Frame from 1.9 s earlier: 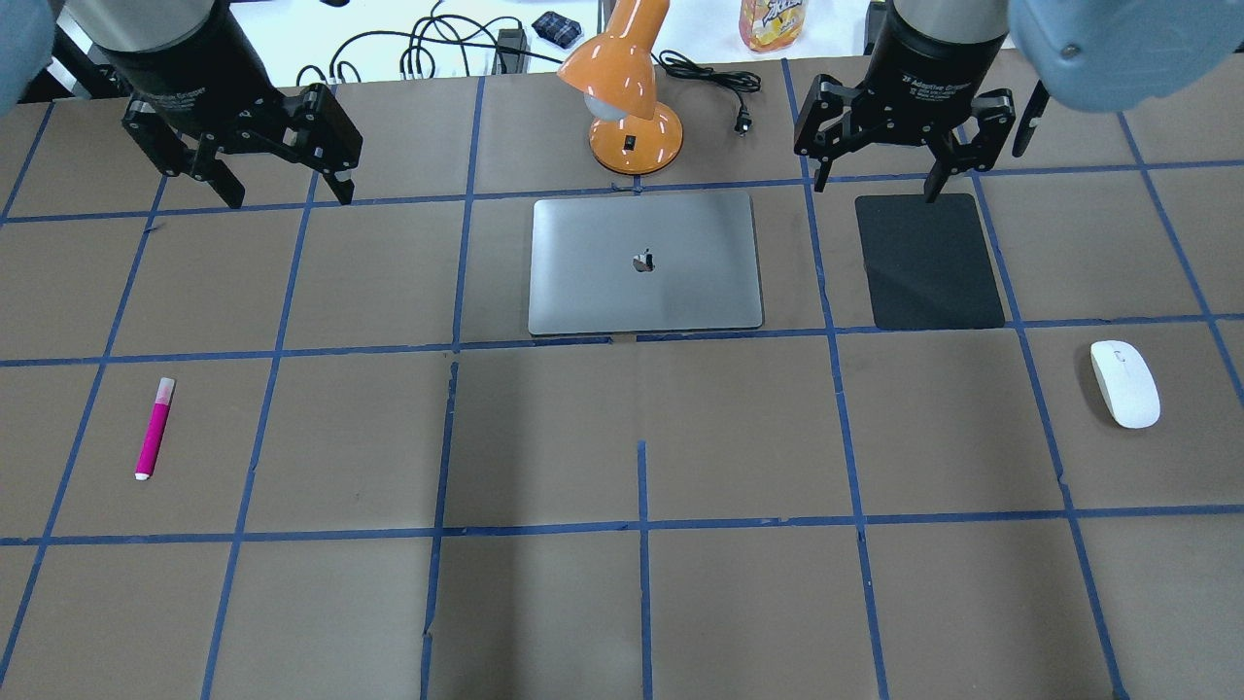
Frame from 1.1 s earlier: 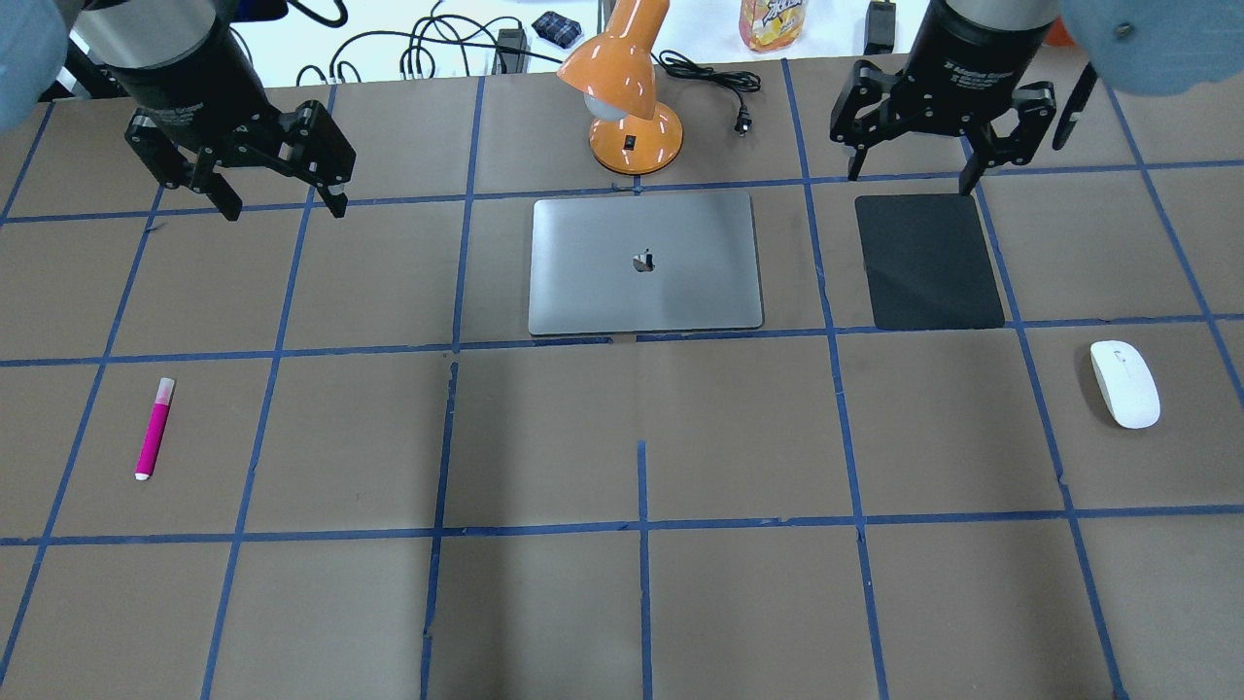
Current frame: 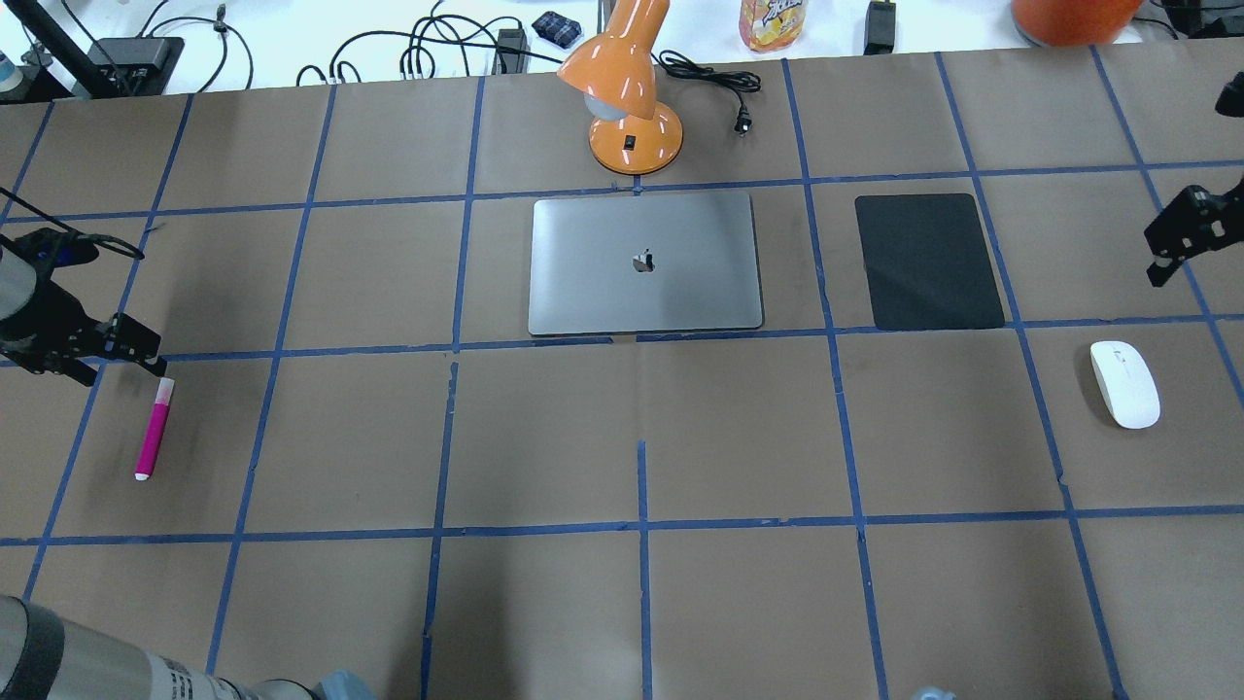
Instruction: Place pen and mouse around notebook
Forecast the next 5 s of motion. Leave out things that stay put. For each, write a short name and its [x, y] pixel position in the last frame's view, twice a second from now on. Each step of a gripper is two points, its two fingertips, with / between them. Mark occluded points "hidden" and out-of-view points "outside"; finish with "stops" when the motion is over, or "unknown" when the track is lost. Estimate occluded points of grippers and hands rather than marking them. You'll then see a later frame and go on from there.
pink pen: [154, 428] [153, 428] [149, 429] [159, 421] [217, 406] [321, 393] [456, 389] [546, 377] [593, 388] [622, 404] [644, 418]
white computer mouse: [1123, 383] [1123, 383] [1123, 383] [1123, 383] [1126, 382] [1132, 380] [1079, 308] [964, 255] [930, 254] stops
robot's left gripper: [95, 379]/[161, 369] [116, 413]/[178, 409] [144, 422]/[165, 421] [148, 418]/[160, 417] [207, 399]/[221, 396] [312, 388]/[326, 382] [452, 393]/[464, 384] [538, 380]/[544, 368] [579, 393]/[582, 381] [621, 420]/[623, 408] [632, 425]/[632, 414]
robot's right gripper: [1155, 279]/outside [1138, 343]/[1223, 344] [1093, 357]/[1164, 355] [1083, 367]/[1152, 366] [1081, 382]/[1148, 380] [1103, 387]/[1151, 385] [1075, 310]/[1123, 306] [931, 254]/[976, 253] [901, 253]/[945, 253] [900, 232]/[969, 233] [906, 173]/[989, 173]

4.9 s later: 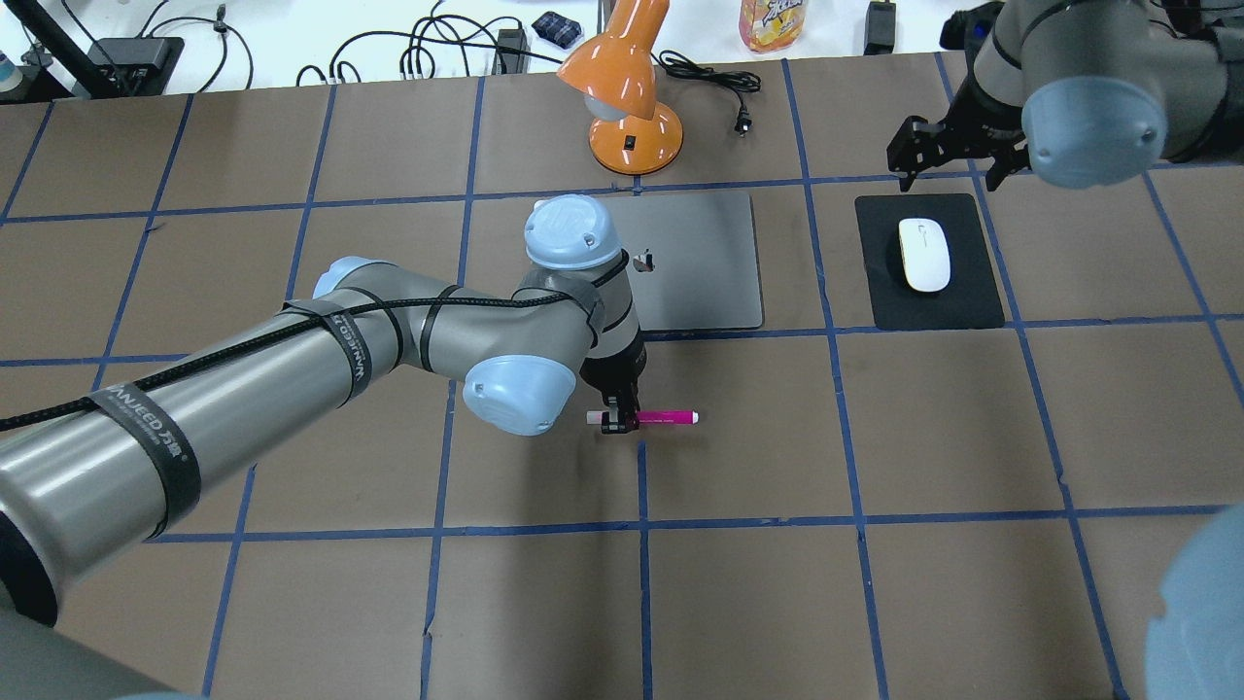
robot's left gripper: [631, 426]/[631, 414] [632, 437]/[635, 397] [578, 404]/[602, 341] [402, 358]/[462, 300] [239, 325]/[332, 287] [230, 304]/[327, 280] [305, 272]/[401, 257] [324, 251]/[419, 244] [322, 251]/[417, 245] [312, 250]/[408, 245] [308, 238]/[405, 235]
robot's right gripper: [907, 184]/[987, 184] [880, 131]/[981, 137] [854, 154]/[962, 159] [854, 174]/[963, 182] [859, 171]/[970, 182] [855, 160]/[966, 172] [848, 149]/[956, 162] [824, 164]/[929, 181] [836, 162]/[941, 176] [834, 152]/[939, 166] [833, 152]/[938, 166]

